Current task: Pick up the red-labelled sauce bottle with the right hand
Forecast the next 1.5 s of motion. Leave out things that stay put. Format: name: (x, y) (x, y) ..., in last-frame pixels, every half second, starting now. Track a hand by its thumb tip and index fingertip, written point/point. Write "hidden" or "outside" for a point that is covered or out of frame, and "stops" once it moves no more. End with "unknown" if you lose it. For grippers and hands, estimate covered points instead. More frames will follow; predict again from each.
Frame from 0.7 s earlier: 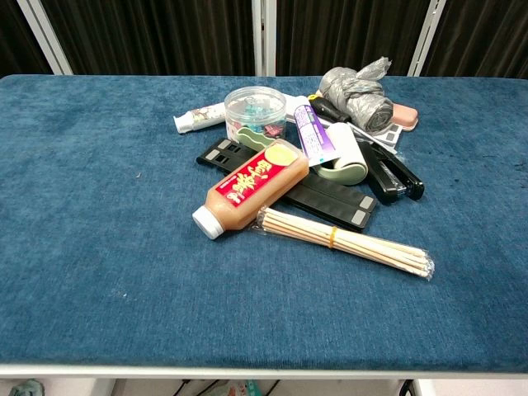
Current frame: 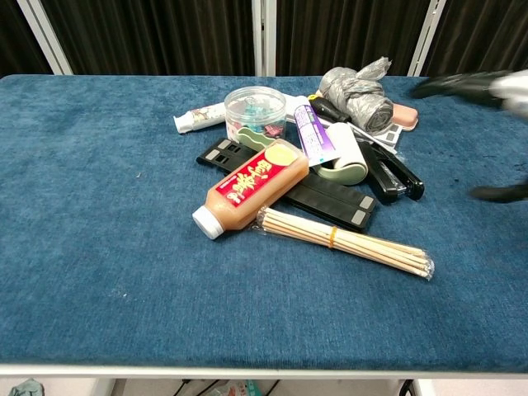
red-labelled sauce bottle: (252, 187) (247, 187) (208, 146) (162, 84)
right robot hand: (472, 193)/(411, 93) (290, 207)/(220, 156) (231, 171)/(174, 122) (177, 118)/(134, 41)

